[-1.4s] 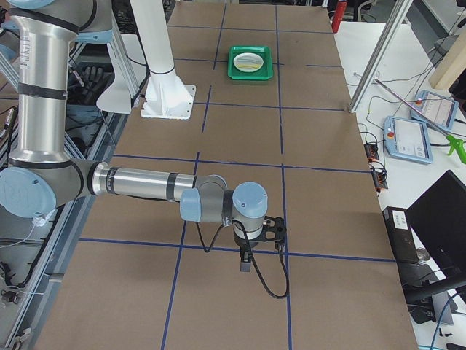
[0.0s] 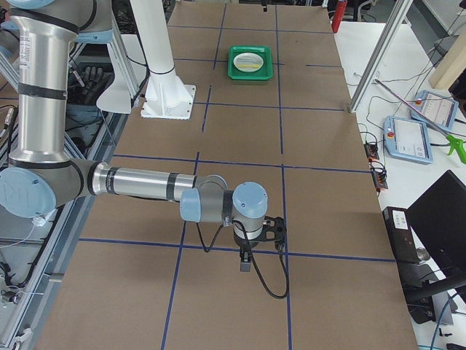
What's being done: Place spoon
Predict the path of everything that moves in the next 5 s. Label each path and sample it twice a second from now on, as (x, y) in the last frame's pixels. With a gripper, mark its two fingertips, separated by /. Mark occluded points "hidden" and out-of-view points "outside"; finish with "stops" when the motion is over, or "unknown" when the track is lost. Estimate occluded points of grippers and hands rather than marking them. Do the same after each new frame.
right gripper: (265, 12)/(265, 9) (258, 35)/(258, 32) (251, 57)/(251, 55) (248, 66)/(248, 64) (247, 67)/(247, 65) (247, 68)/(247, 66) (251, 63)/(251, 61) (251, 63)/(251, 60) (248, 70)/(248, 67) (249, 68)/(249, 66) (260, 36)/(260, 33)

